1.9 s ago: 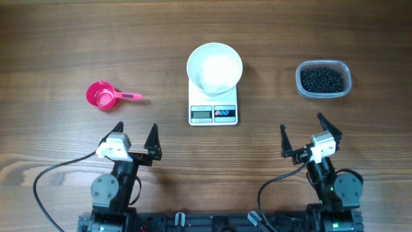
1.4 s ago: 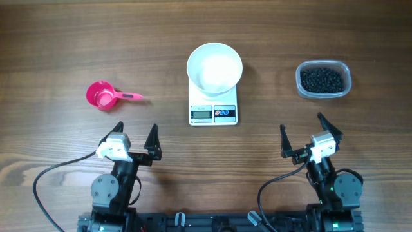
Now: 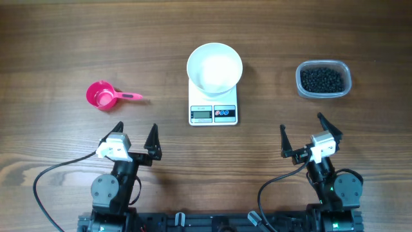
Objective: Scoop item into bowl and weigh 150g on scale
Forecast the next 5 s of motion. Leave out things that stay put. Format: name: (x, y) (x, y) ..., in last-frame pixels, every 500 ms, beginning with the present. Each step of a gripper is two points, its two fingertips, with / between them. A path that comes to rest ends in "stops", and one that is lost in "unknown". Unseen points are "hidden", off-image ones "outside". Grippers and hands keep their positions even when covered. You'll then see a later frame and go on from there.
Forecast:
robot's left gripper: (123, 122)/(155, 125) (123, 122)/(155, 125) (123, 122)/(155, 125) (123, 122)/(155, 125) (123, 122)/(155, 125) (123, 122)/(155, 125) (123, 122)/(155, 125) (123, 122)/(155, 125) (123, 122)/(155, 125) (125, 120)/(155, 116) (116, 110)/(148, 100)

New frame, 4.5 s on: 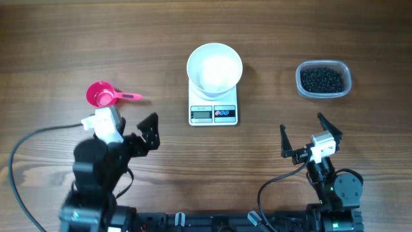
robot's left gripper: (125, 120)/(155, 116) (116, 110)/(148, 100) (120, 112)/(150, 97) (124, 104)/(152, 89) (124, 116)/(139, 88) (123, 102)/(133, 71) (125, 109)/(133, 82) (124, 109)/(129, 90) (126, 105)/(129, 93) (122, 99)/(124, 89) (123, 96)/(124, 93)

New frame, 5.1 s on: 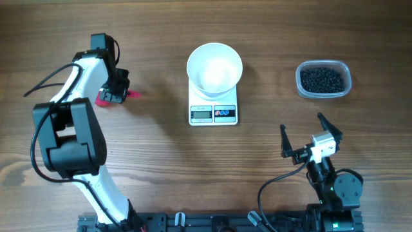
pink measuring scoop: (106, 92) (137, 79) (159, 68) (151, 73) (148, 92) (146, 101) (146, 101) (146, 101) (147, 101) (149, 100) (154, 97)
robot's left gripper: (124, 96)/(125, 93) (149, 67)/(151, 63) (178, 68)/(178, 68) (156, 72)/(156, 72) (159, 106)/(165, 100) (143, 125)/(159, 109) (130, 114)/(161, 107) (139, 118)/(164, 112) (146, 118)/(160, 114) (150, 116)/(156, 115) (159, 112)/(162, 111)
robot's right gripper: (282, 125)/(318, 114) (282, 125)/(318, 114) (274, 130)/(288, 125) (264, 142)/(275, 133) (264, 142)/(275, 132) (263, 142)/(275, 132) (262, 144)/(274, 133) (262, 145)/(274, 133) stops

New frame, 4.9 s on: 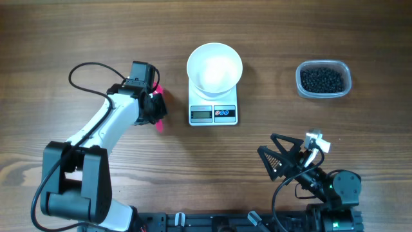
pink measuring scoop: (151, 99) (163, 91) (176, 83) (182, 78) (182, 78) (179, 78) (182, 77) (184, 73) (182, 74) (177, 59) (174, 44)
robot's left gripper: (155, 115)/(158, 114) (157, 80)/(159, 77) (193, 93)/(194, 89) (194, 92)/(195, 88) (192, 91)/(194, 88) (192, 88)/(192, 88) (187, 90)/(205, 72) (191, 91)/(203, 77) (197, 83)/(197, 83) (195, 69)/(195, 69) (194, 48)/(194, 48)
robot's right gripper: (260, 148)/(272, 135) (227, 137)/(237, 121) (204, 109)/(212, 107) (200, 94)/(207, 92) (196, 96)/(201, 95) (196, 95)/(197, 95) (197, 100)/(198, 100) (198, 97)/(199, 97) (197, 98)/(200, 96) (208, 88)/(208, 94) (206, 75)/(202, 84)

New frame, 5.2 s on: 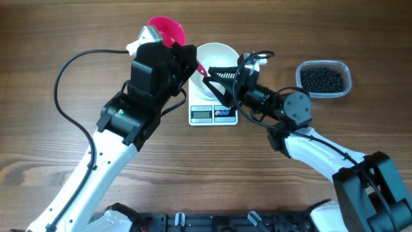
pink measuring scoop: (174, 42) (180, 44) (189, 45) (192, 46) (202, 50) (209, 61) (231, 33) (269, 22) (301, 62) (309, 71) (312, 70)
robot's left gripper: (193, 48)/(193, 48) (203, 52)/(203, 52) (208, 52)/(209, 51) (209, 53)/(209, 52) (197, 63)/(220, 43) (161, 79)/(190, 66) (168, 80)/(199, 71) (167, 84)/(201, 81) (192, 101)/(192, 101) (216, 115)/(216, 115) (216, 111)/(216, 111)
robot's right gripper: (210, 70)/(206, 78) (212, 67)/(208, 73) (211, 68)/(208, 72) (212, 66)/(210, 69) (217, 67)/(217, 67) (231, 76)/(231, 76) (246, 47)/(246, 47) (277, 39)/(277, 40) (311, 83)/(311, 83) (316, 88)/(317, 89) (317, 85)/(317, 85)

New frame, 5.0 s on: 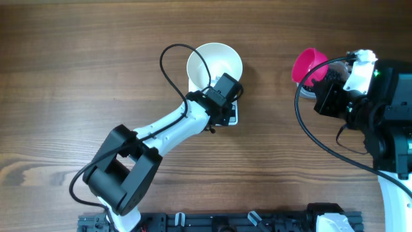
pink measuring scoop: (312, 70) (312, 70) (312, 70) (312, 70) (312, 70) (311, 80) (309, 91) (308, 99) (309, 90) (318, 76) (338, 78)
robot's left gripper: (216, 111)/(216, 111) (217, 110)/(217, 110) (217, 112)/(217, 112) (218, 113)/(218, 113) (219, 113)/(219, 113) (205, 103)/(205, 103) (185, 100)/(218, 113) (179, 108)/(209, 127) stops
robot's right gripper: (317, 85)/(317, 85) (317, 85)/(317, 85) (317, 85)/(317, 85) (317, 85)/(317, 85) (317, 85)/(317, 85) (317, 86)/(317, 86) (314, 106)/(314, 106) (313, 111)/(314, 111) (313, 110)/(314, 110) (321, 89)/(322, 89) (344, 73)/(344, 73)

